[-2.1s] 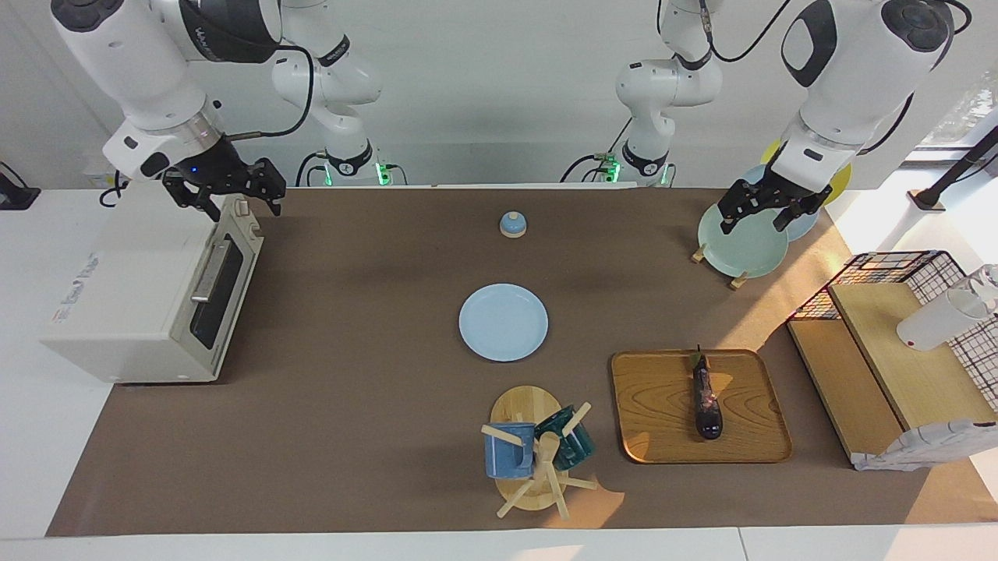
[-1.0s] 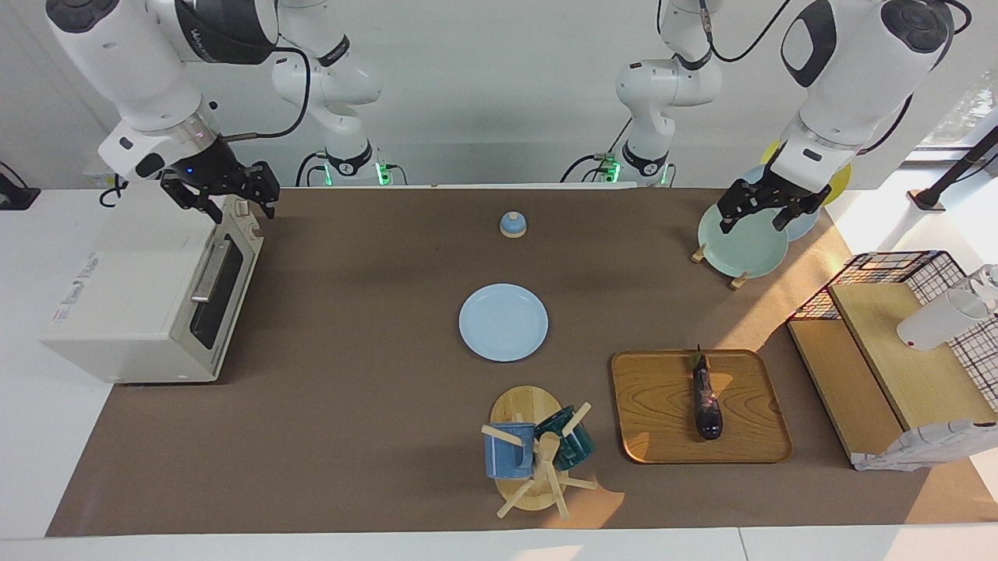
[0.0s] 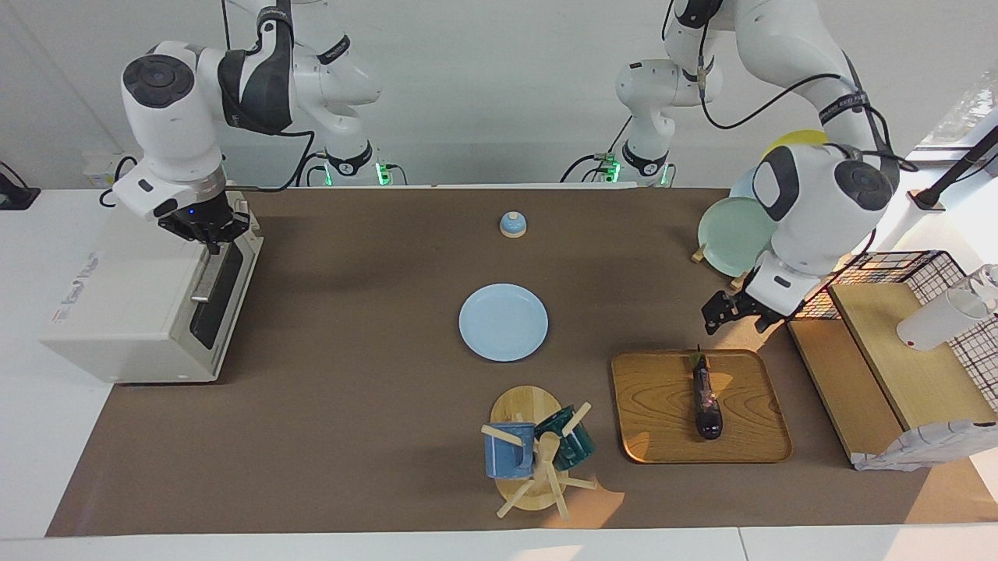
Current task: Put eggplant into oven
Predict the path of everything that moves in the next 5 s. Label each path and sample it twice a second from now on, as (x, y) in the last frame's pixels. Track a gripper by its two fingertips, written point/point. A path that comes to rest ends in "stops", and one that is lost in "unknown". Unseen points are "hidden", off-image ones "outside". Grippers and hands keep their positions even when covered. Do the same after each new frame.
dark purple eggplant: (706, 400) (706, 400) (706, 400) (707, 400) (701, 392) (666, 352) (588, 317) (518, 301) (505, 306) stops
oven door with glass window: (220, 293) (220, 293) (225, 299) (245, 309) (263, 316) (269, 315) stops
robot's left gripper: (714, 334)/(759, 332) (698, 383)/(742, 385) (699, 388)/(729, 391) (697, 388)/(723, 392) (705, 389)/(719, 391) (688, 343)/(703, 345) (569, 300)/(584, 301) (507, 293)/(520, 294) (499, 301)/(514, 301) (511, 307)/(552, 306) (606, 305)/(651, 305)
robot's right gripper: (214, 253)/(214, 253) (209, 266)/(209, 266) (226, 270)/(226, 271) (290, 301)/(290, 301) (312, 320)/(313, 320) (316, 321)/(316, 321) (319, 319)/(329, 319) (309, 316)/(352, 314) (312, 316)/(357, 313) (324, 313)/(369, 308) (427, 290)/(474, 285)

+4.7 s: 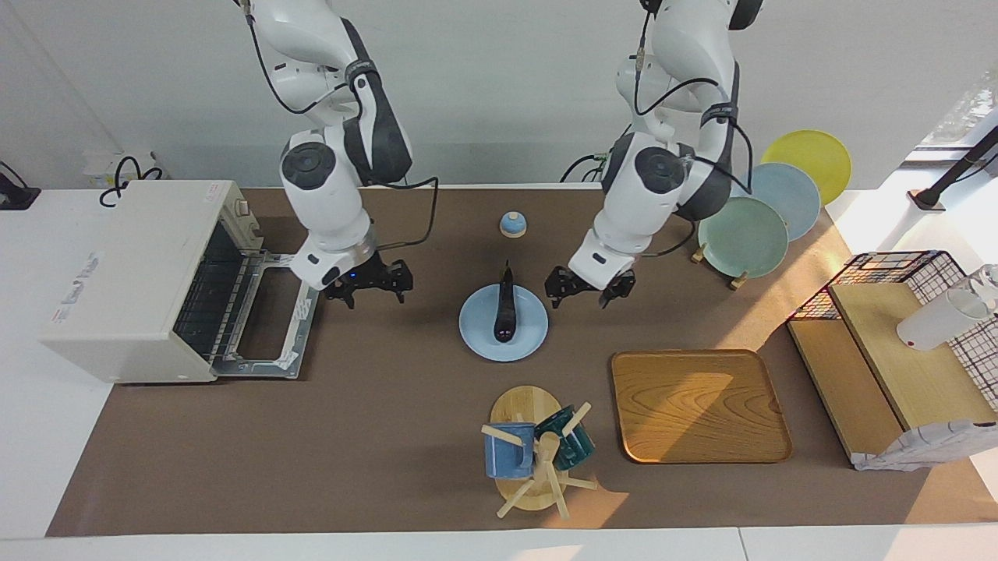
dark purple eggplant: (505, 309) (505, 309) (505, 309) (505, 309) (505, 309) (508, 307) (460, 306) (386, 298) (276, 280) (217, 282) (204, 291)
light blue plate: (504, 323) (504, 323) (504, 323) (504, 323) (504, 323) (506, 321) (460, 314) (390, 297) (287, 275) (229, 280) (218, 290)
robot's left gripper: (553, 308)/(596, 307) (647, 302)/(693, 301) (701, 271)/(750, 270) (702, 254)/(749, 253) (699, 245)/(746, 244) (710, 240)/(760, 238) (710, 238)/(760, 236) (712, 232)/(762, 230) (715, 229)/(765, 227) (718, 224)/(768, 221) (722, 217)/(772, 214)
robot's right gripper: (349, 308)/(395, 302) (496, 280)/(542, 277) (525, 314)/(565, 312) (533, 312)/(558, 310) (534, 307)/(549, 305) (536, 307)/(544, 306) (509, 291)/(510, 291) (410, 285)/(412, 285) (304, 262)/(306, 262) (270, 274)/(271, 274) (263, 281)/(265, 280)

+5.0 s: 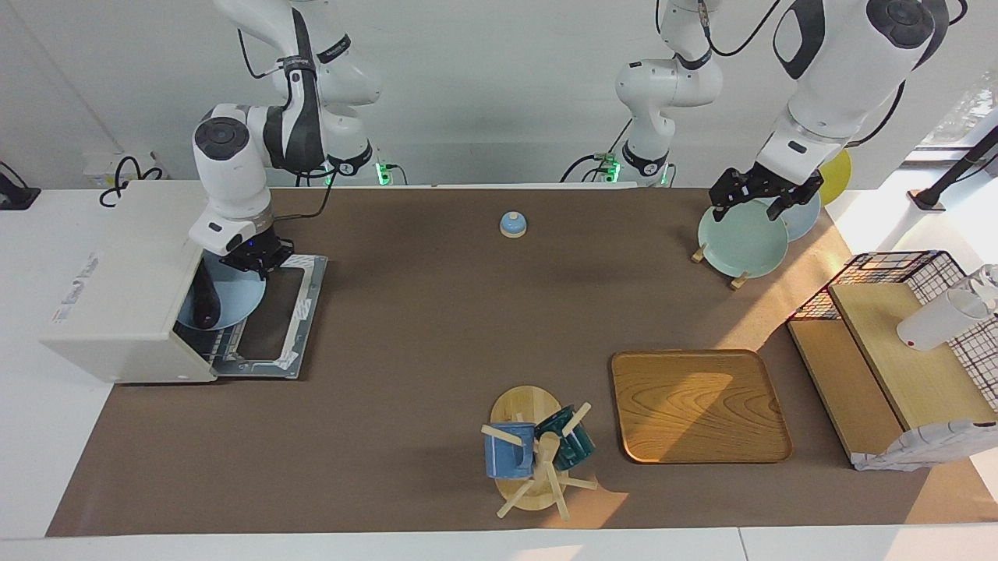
light blue plate: (218, 290) (219, 292) (220, 293) (220, 293) (220, 293) (215, 292) (199, 293) (184, 299) stops
oven door with glass window: (271, 315) (271, 315) (271, 315) (271, 315) (271, 315) (267, 314) (248, 308) (225, 300) (223, 296) stops
robot's right gripper: (263, 281)/(265, 281) (261, 285)/(269, 284) (308, 288)/(310, 287) (332, 314)/(332, 314) (320, 318)/(321, 318) (316, 316)/(316, 315) (278, 293)/(278, 293) (214, 271)/(214, 271) (221, 235)/(240, 231) (206, 231)/(261, 224) (217, 240)/(272, 232)

